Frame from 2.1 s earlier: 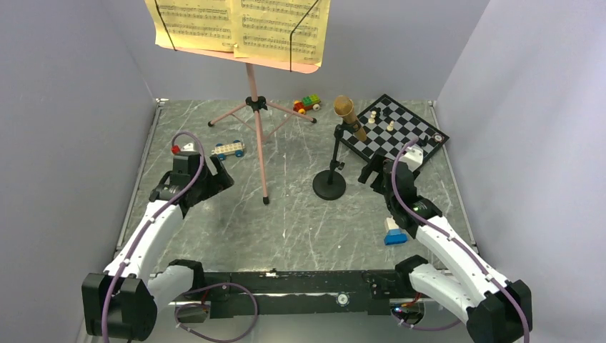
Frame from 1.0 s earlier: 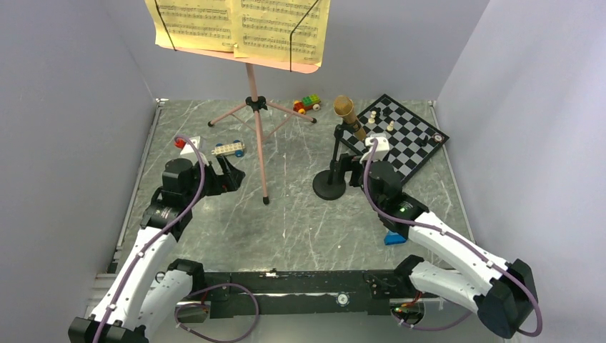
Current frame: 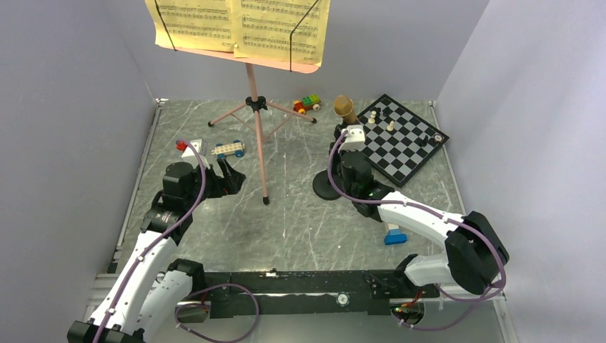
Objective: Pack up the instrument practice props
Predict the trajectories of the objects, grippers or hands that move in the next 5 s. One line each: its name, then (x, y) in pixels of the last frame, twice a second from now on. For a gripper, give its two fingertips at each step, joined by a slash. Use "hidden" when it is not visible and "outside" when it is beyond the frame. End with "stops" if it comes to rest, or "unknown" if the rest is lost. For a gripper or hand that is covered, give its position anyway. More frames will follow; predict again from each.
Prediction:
gold microphone: (351, 117) (352, 117) (328, 131) (287, 160) (270, 166) stops
black microphone stand with round base: (331, 171) (331, 171) (317, 192) (292, 214) (279, 217) stops
robot's left gripper: (221, 178)/(244, 176) (220, 178)/(243, 176) (219, 172)/(242, 171) (217, 173)/(240, 168) (216, 174)/(239, 172) (223, 172)/(245, 174) (250, 181)/(268, 196) (264, 179)/(276, 193) (277, 184)/(282, 191) (280, 189)/(282, 192) (281, 191)/(282, 193)
robot's right gripper: (330, 150)/(339, 149) (332, 151)/(335, 151) (314, 171)/(316, 170) (283, 201)/(284, 199) (269, 203)/(271, 199) (272, 209)/(290, 190) (306, 200)/(327, 188) (307, 202)/(326, 195) (301, 197)/(317, 192) (291, 204)/(297, 201) (285, 206)/(289, 204)

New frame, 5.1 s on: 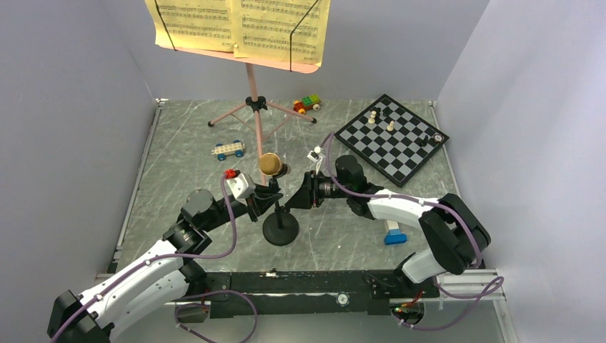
robot's right gripper: (286, 205)/(289, 203) (285, 205)/(286, 204) (282, 206)/(282, 206) (291, 214)/(295, 210) (285, 217)/(292, 207) (281, 214)/(285, 208) (283, 213)/(284, 212) (281, 212)/(282, 210) (278, 207)/(278, 206) (278, 214)/(288, 195) (291, 194)/(308, 181)

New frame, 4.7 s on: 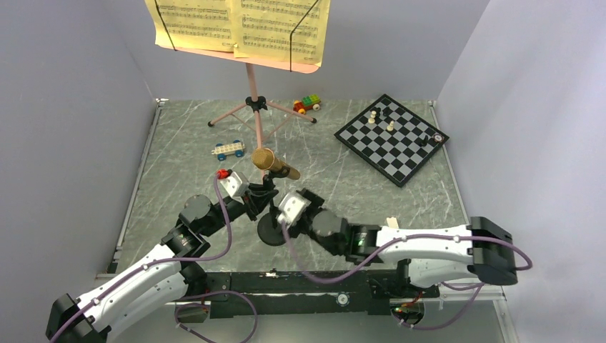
gold microphone: (276, 164) (273, 165) (276, 168) (270, 166) (266, 165) (266, 165) (267, 167) (270, 167) (271, 166) (271, 165) (262, 166)
robot's right gripper: (280, 213)/(296, 191) (286, 204)/(300, 195) (280, 211)/(285, 209) (279, 205)/(284, 205) (282, 205)/(286, 206) (276, 201)/(279, 202) (277, 206)/(280, 207) (279, 206)/(282, 208) (279, 205)/(282, 209) (276, 205)/(278, 207) (273, 206)/(275, 206)

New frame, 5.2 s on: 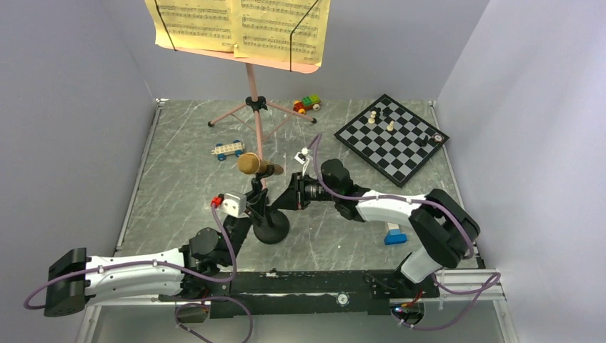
gold microphone: (259, 166) (262, 166) (264, 166) (264, 166) (268, 164) (268, 166) (267, 169) (267, 170) (264, 168) (259, 167) (270, 174)
robot's left gripper: (264, 187)/(267, 188) (263, 188)/(266, 189) (264, 188)/(268, 189) (265, 189)/(268, 190) (270, 189)/(273, 190) (269, 194)/(272, 195) (268, 194)/(271, 195) (268, 194)/(271, 195) (266, 194)/(269, 194) (264, 194)/(268, 194) (274, 205)/(277, 205)
robot's right gripper: (272, 206)/(273, 205) (269, 213)/(271, 209) (269, 215)/(270, 212) (268, 216)/(286, 194) (277, 210)/(291, 200) (275, 217)/(284, 215) (275, 213)/(280, 213) (271, 213)/(273, 213) (269, 212)/(271, 210) (264, 221)/(274, 210) (288, 207)/(302, 194)

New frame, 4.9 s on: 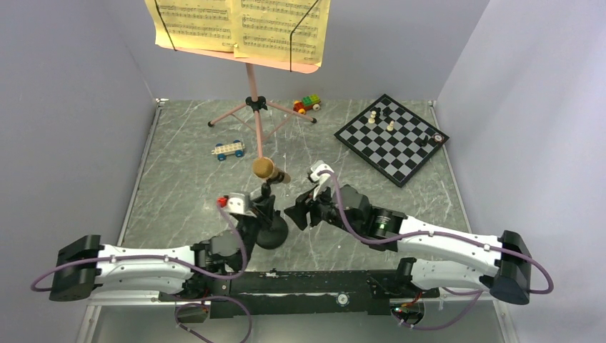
gold microphone: (271, 171) (268, 184) (268, 184) (268, 184) (270, 184) (273, 191) (273, 192) (274, 194) (277, 191) (289, 178) (312, 155)
robot's left gripper: (271, 197)/(274, 197) (273, 207)/(276, 208) (269, 212)/(283, 219) (261, 196)/(283, 208) (271, 192)/(277, 194) (274, 201)/(276, 202) (274, 203)/(277, 204) (275, 205)/(278, 206) stops
robot's right gripper: (285, 209)/(299, 197) (292, 204)/(307, 192) (292, 204)/(308, 192) (293, 206)/(310, 194) (296, 208)/(312, 196) (295, 213)/(311, 199) (286, 208)/(299, 188) (269, 203)/(281, 183) (268, 191)/(273, 182) (271, 185)/(279, 176) (309, 145)/(320, 140)

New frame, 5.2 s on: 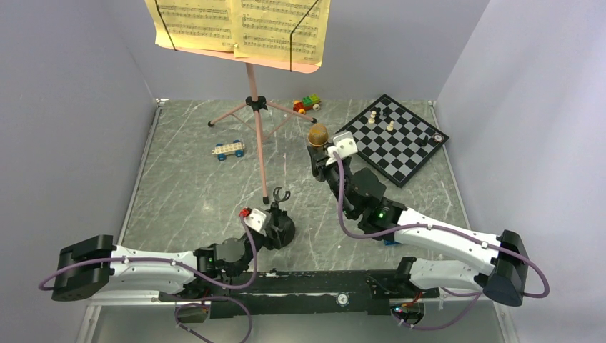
gold microphone: (319, 148) (306, 162) (292, 178) (278, 192) (253, 177) (203, 152) (175, 157) (174, 159) stops
robot's left gripper: (272, 210)/(290, 220) (256, 192)/(281, 208) (271, 192)/(285, 219) (287, 201)/(292, 212) (275, 194)/(280, 201) (201, 157)/(210, 155) (177, 160)/(184, 155) (176, 163)/(184, 160) (176, 168)/(186, 165) (170, 160)/(188, 152) (234, 155)/(255, 157)
robot's right gripper: (309, 146)/(320, 141) (309, 150)/(319, 145) (285, 170)/(289, 164) (268, 190)/(270, 182) (272, 189)/(285, 168) (305, 174)/(325, 157) (307, 190)/(327, 177) stops

